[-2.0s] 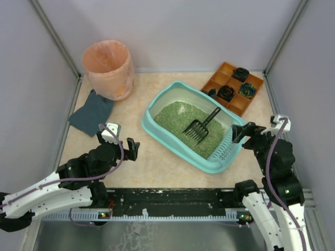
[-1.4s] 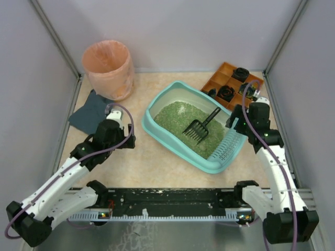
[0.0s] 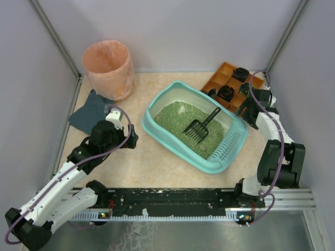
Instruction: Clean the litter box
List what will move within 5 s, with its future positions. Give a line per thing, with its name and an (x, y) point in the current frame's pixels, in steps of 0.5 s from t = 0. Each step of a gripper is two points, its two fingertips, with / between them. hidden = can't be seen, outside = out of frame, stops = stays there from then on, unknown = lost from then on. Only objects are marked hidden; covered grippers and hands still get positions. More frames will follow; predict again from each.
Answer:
teal litter box with green litter: (192, 127) (183, 134) (171, 141) (163, 143) (163, 143) (160, 142) (152, 139) (148, 137) stops
black slotted litter scoop: (200, 128) (189, 135) (175, 142) (166, 145) (166, 145) (164, 144) (158, 141) (153, 140) stops
robot's left gripper: (120, 134)/(137, 136) (119, 134)/(137, 136) (119, 134)/(137, 136) (117, 139)/(134, 137) (116, 141)/(133, 138) (120, 141)/(137, 139) (114, 139)/(131, 136) (107, 114)/(126, 113) (120, 58)/(139, 62) (116, 59)/(130, 62) (127, 66)/(134, 68)
robot's right gripper: (237, 115)/(249, 124) (224, 114)/(237, 122) (199, 129)/(211, 136) (204, 133)/(217, 139) (202, 150)/(214, 156) (200, 160)/(207, 164) (187, 157)/(194, 161) (193, 146)/(203, 149) (196, 149)/(206, 150) (194, 152)/(205, 151) (194, 153)/(205, 152)

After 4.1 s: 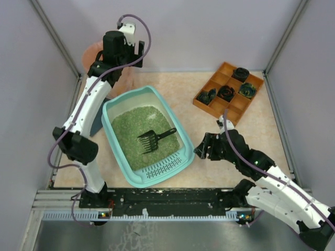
orange bin with plastic liner: (109, 70) (109, 70) (109, 69) (131, 66) (179, 67) (201, 71) (198, 72) (191, 72) (188, 72) (186, 72) (183, 75)
robot's left gripper: (120, 53)/(139, 56) (118, 60)/(131, 63) (128, 65)/(133, 67) (144, 65)/(149, 68) (193, 79)/(193, 79) (181, 71)/(187, 79) (187, 70)/(199, 78) (181, 66)/(193, 72) (174, 67)/(183, 72) (170, 71)/(181, 79) (163, 61)/(174, 68)
robot's right gripper: (195, 150)/(206, 150) (194, 152)/(205, 151) (195, 153)/(206, 152) (199, 153)/(210, 152) (201, 153)/(212, 152) stops

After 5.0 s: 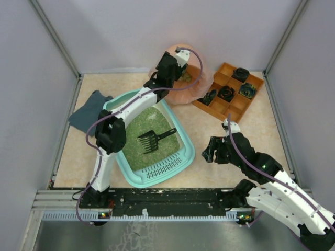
orange bin with plastic liner: (183, 75) (185, 76) (188, 77) (183, 77) (177, 74) (175, 72) stops
robot's left gripper: (163, 61)/(174, 68) (167, 67)/(168, 68) (169, 63)/(169, 63) (162, 64)/(163, 64) (144, 60)/(159, 63) (138, 50)/(155, 54) (133, 100)/(146, 111) (156, 130)/(159, 143) (165, 128)/(167, 142) (165, 135)/(166, 141) (165, 132)/(165, 134)
robot's right gripper: (203, 153)/(214, 153) (203, 153)/(214, 153) (203, 153)/(214, 153) (203, 152)/(214, 152) (200, 146)/(212, 146) (202, 144)/(214, 143) (197, 141)/(208, 140) (198, 147)/(209, 146) (196, 150)/(207, 149) stops

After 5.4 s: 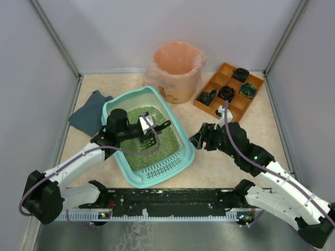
black slotted litter scoop: (150, 135) (151, 137) (153, 136) (154, 136) (156, 133) (156, 133) (155, 135) (159, 127) (153, 133) (146, 147) (146, 156)
robot's left gripper: (160, 128)/(161, 131) (158, 125)/(160, 128) (160, 123)/(161, 126) (158, 121)/(163, 128) (161, 122)/(162, 125) (162, 123)/(163, 124) (161, 124)/(162, 126) (134, 111)/(146, 114) (110, 124)/(124, 123) (97, 127)/(112, 125) (96, 128)/(110, 125)
robot's right gripper: (190, 138)/(201, 137) (166, 111)/(175, 109) (152, 119)/(159, 118) (158, 118)/(159, 118) (159, 115)/(161, 114) (156, 117)/(160, 116) (158, 118)/(160, 118) (162, 113)/(163, 113) (148, 111)/(149, 110) (141, 134)/(141, 133) (139, 151)/(138, 149)

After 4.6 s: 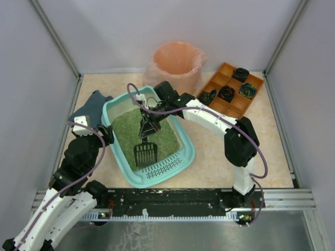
black slotted litter scoop: (146, 151) (147, 158) (147, 159) (145, 152) (143, 144) (142, 145) (141, 151) (141, 146) (146, 123) (156, 122) (152, 142)
robot's right gripper: (139, 138)/(139, 137) (139, 153)/(139, 151) (140, 155)/(140, 154) (139, 130)/(139, 128) (138, 121)/(138, 120) (135, 147)/(135, 146) (133, 154)/(133, 152) (131, 137)/(132, 136) (136, 111)/(138, 109) (146, 103)/(147, 102) (144, 138)/(144, 137)

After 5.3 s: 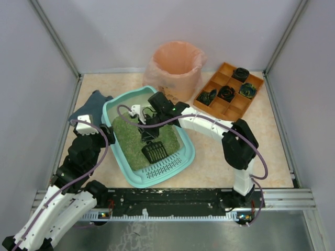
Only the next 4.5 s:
black slotted litter scoop: (153, 148) (154, 141) (155, 133) (156, 125) (155, 115) (157, 111) (157, 111) (158, 114) (161, 116) (166, 115)
robot's left gripper: (96, 129)/(112, 127) (97, 129)/(112, 127) (96, 129)/(112, 127) (96, 129)/(112, 127) (90, 134)/(105, 129) (79, 141)/(92, 132) (78, 144)/(90, 134) (78, 144)/(91, 135) (80, 143)/(93, 134) (93, 137)/(107, 132)
robot's right gripper: (141, 141)/(142, 140) (143, 121)/(143, 120) (138, 110)/(139, 109) (146, 121)/(147, 119) (146, 105)/(147, 104) (146, 108)/(147, 107) (144, 107)/(145, 106) (145, 108)/(146, 107) (149, 103)/(151, 102) (155, 102)/(157, 102)

